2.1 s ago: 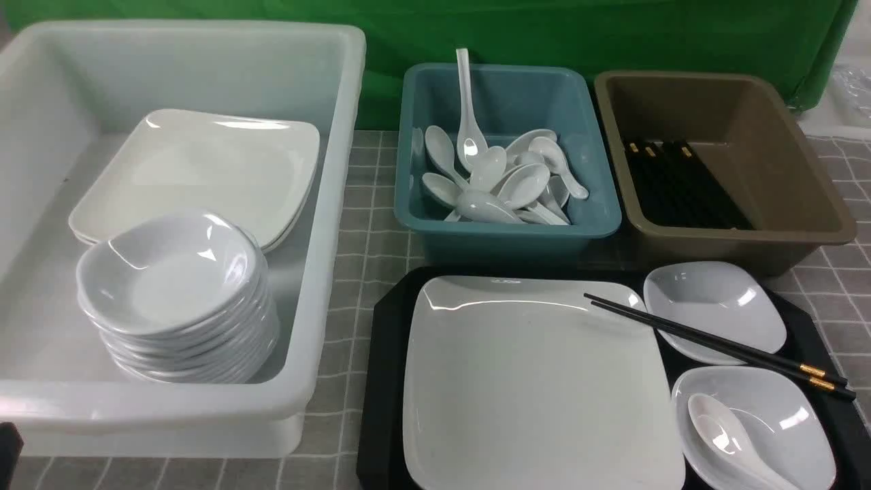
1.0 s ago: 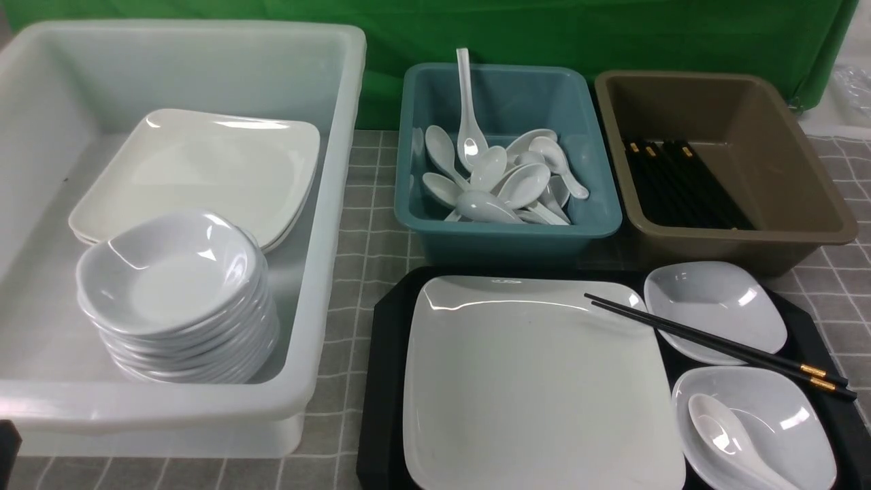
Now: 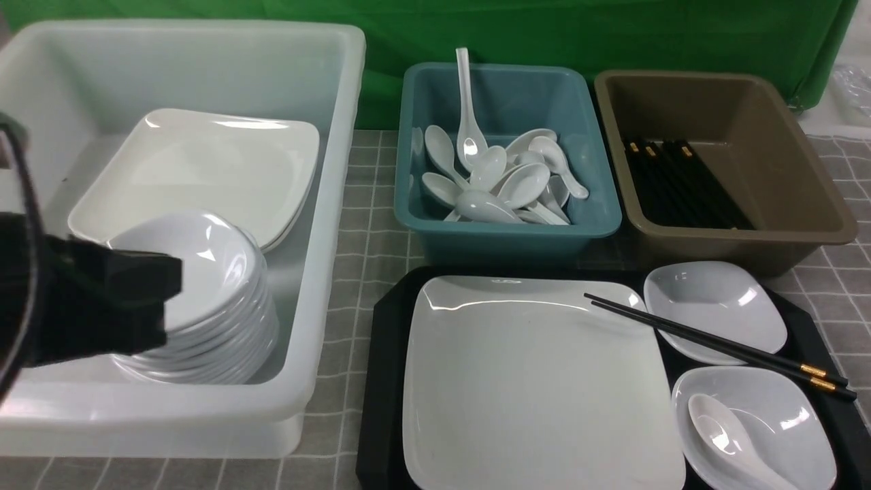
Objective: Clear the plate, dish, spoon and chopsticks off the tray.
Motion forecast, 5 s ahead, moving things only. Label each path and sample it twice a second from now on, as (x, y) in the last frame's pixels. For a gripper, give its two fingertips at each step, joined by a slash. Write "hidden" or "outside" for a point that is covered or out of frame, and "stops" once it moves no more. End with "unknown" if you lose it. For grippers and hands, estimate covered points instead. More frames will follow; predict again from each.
white soup spoon: (735, 440) (735, 440) (735, 440) (735, 437) (709, 376) (640, 235) (570, 94) (525, 90) (485, 121) (445, 152) (445, 152)
robot's left gripper: (167, 272)/(168, 272) (242, 265)/(243, 265) (266, 275)/(267, 276) (245, 280)/(246, 282) (245, 281)/(246, 282) (243, 275)/(244, 276) (203, 170)/(204, 171) (204, 186)/(206, 187) (206, 201)/(207, 202) (219, 229)/(220, 230) (219, 229)/(220, 230)
robot's right gripper: outside outside (813, 471)/(848, 459) (740, 476)/(785, 460) (739, 472)/(780, 457) (742, 424)/(767, 412) (547, 77)/(569, 77) (523, 130)/(563, 119) (713, 312)/(740, 281) (705, 353)/(735, 320) (709, 352)/(741, 322)

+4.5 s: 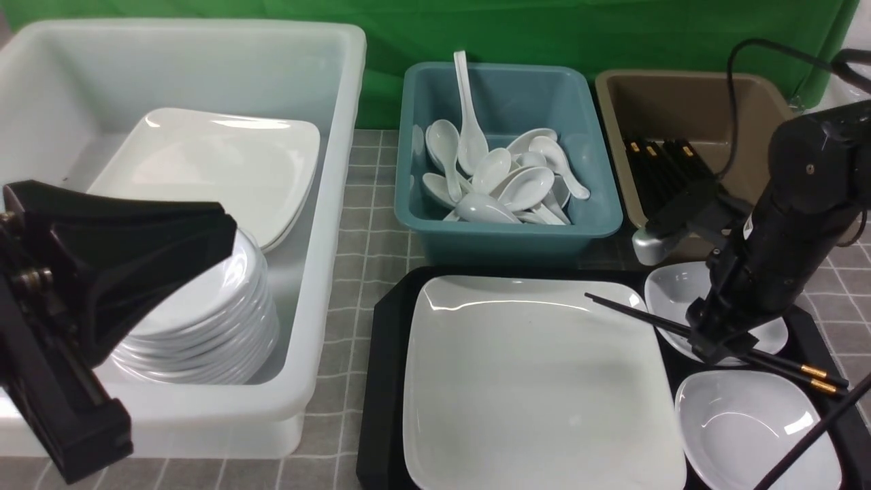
pair of black chopsticks: (721, 346) (735, 347) (749, 348) (762, 331) (751, 287) (701, 141) (688, 142) (676, 184) stops
small white dish: (758, 434) (759, 436) (759, 437) (763, 448) (766, 451) (766, 451) (766, 451) (766, 451) (766, 451) (768, 451) (777, 452)
robot's left gripper: (219, 229)/(220, 230) (219, 229)/(220, 230) (219, 229)/(220, 230) (219, 229)/(220, 231) (219, 225)/(220, 226) (209, 190)/(210, 191) (208, 188)/(210, 189) (194, 199)/(195, 200) (195, 204)/(196, 205) (202, 215)/(203, 216) (207, 225)/(208, 226)
robot's right gripper: (705, 353)/(735, 320) (709, 352)/(741, 322) (717, 350)/(730, 337) (754, 350)/(761, 340) (729, 302)/(740, 294) (679, 114)/(688, 118) (688, 105)/(723, 117) (713, 145)/(738, 139) outside outside outside

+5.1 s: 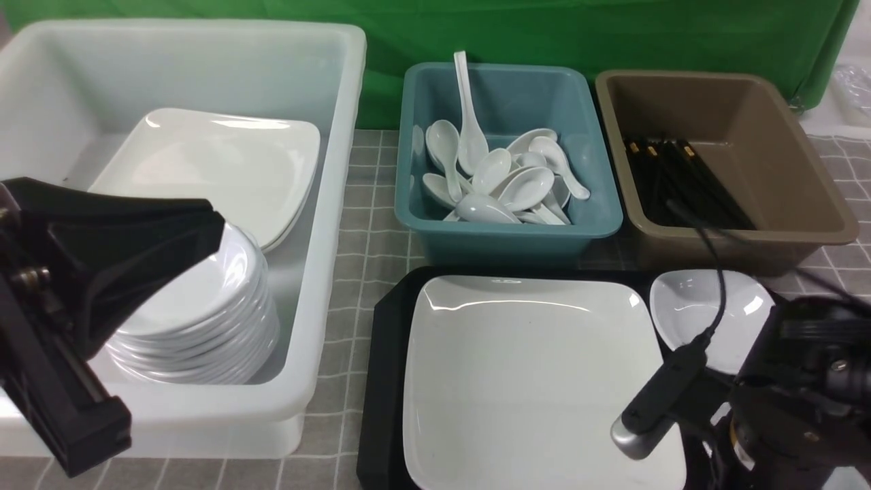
small white dish: (781, 451) (518, 373) (254, 295) (164, 268) stops
small white dish: (720, 320) (720, 320) (720, 320) hidden (720, 320) (720, 320) (720, 320) (735, 323) (567, 202) (267, 208) (161, 250)
robot's left gripper: (207, 226)/(208, 227) outside outside outside outside (67, 296)/(68, 297) (67, 295)/(68, 296) (67, 297)/(69, 298) (48, 285)/(50, 287) outside outside
robot's right gripper: outside (454, 227)/(459, 218) (162, 260)/(164, 251) (162, 325)/(184, 250) (383, 200)/(409, 151) (722, 373)/(750, 339) (674, 371)/(700, 333) (685, 366)/(696, 349) (630, 253)/(636, 246) (134, 218)/(136, 206) (150, 310)/(148, 264)

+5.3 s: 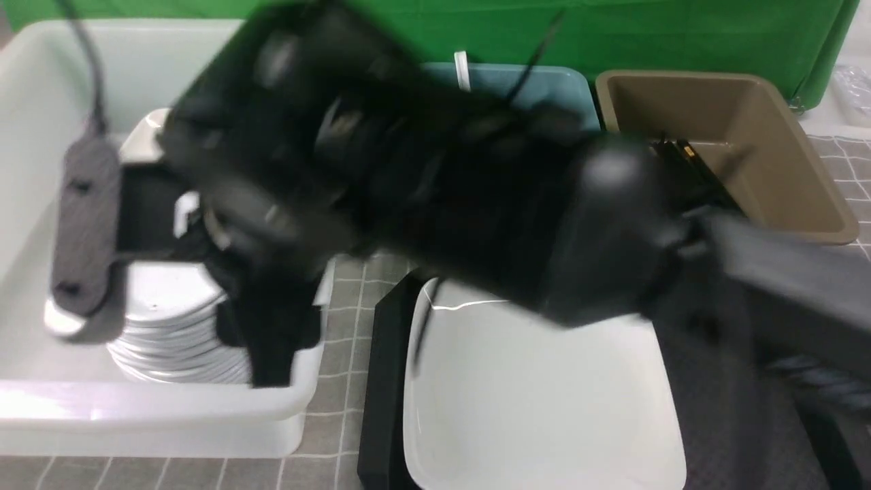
large white square plate: (540, 385) (540, 385) (540, 385) (541, 385) (543, 384) (545, 383) (548, 380) (543, 380) (556, 400) (507, 288) (173, 43)
robot's left gripper: outside (200, 453)/(201, 454) outside (427, 475)/outside (436, 454)/outside (448, 441)/(435, 488) (454, 445)/(440, 489) (462, 470)/outside (488, 484)/(488, 489) (449, 393)/(450, 400) (185, 78)/(188, 83)
robot's right gripper: (261, 319)/(265, 238) (648, 299)/(656, 289) outside outside outside outside outside outside outside outside (801, 334)/(804, 332)

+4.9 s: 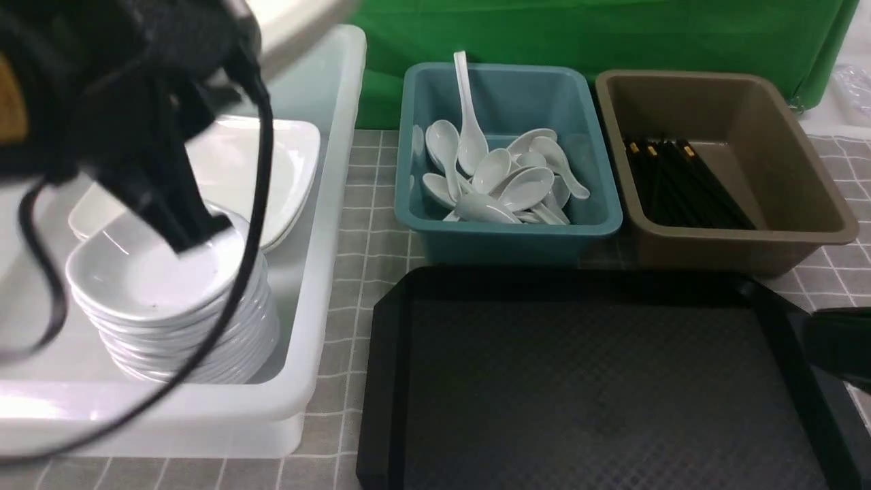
large white square plate: (177, 27) (161, 125) (183, 149) (189, 158) (189, 168) (191, 171) stops
robot's left gripper: (202, 81)/(206, 86) (207, 140)/(208, 144) (226, 172)/(227, 176) (233, 177)/(234, 180) (227, 164)/(239, 190) (228, 154)/(246, 186) (231, 143)/(250, 176) (252, 66)/(253, 67) (79, 109)/(80, 109) (10, 185)/(12, 185) (10, 185)/(12, 185)
robot's right gripper: (820, 332)/(822, 330) (784, 368)/(787, 365) (783, 390)/(786, 387) (774, 412)/(776, 408) (765, 436)/(768, 431) (764, 437)/(767, 433) (761, 454)/(764, 449) (762, 469)/(765, 464) (759, 463)/(762, 458) (753, 460)/(757, 452) (804, 379)/(806, 377)

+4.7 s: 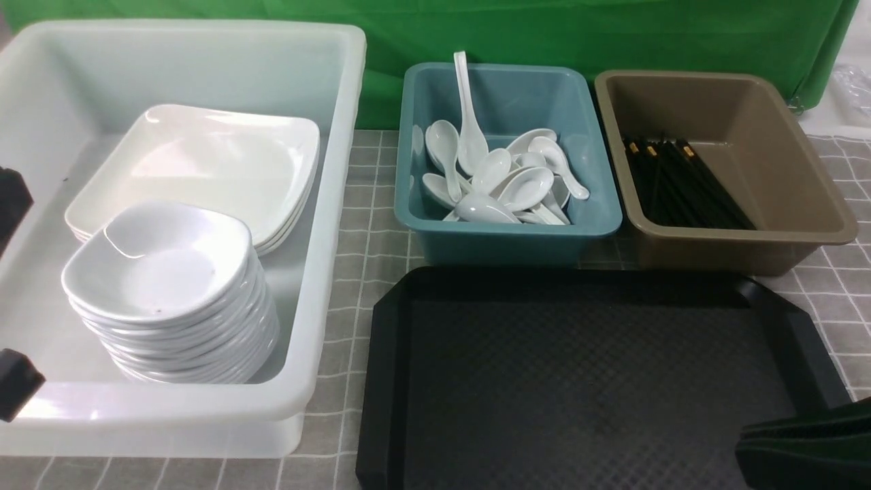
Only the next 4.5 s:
robot's left gripper: (10, 185)/(12, 185) (10, 185)/(12, 185) (11, 185)/(12, 186) (11, 185)/(12, 186) (11, 185)/(12, 186) outside (3, 441)/(5, 441) outside stops
robot's right gripper: (753, 461)/(757, 451) outside outside outside outside outside outside stops

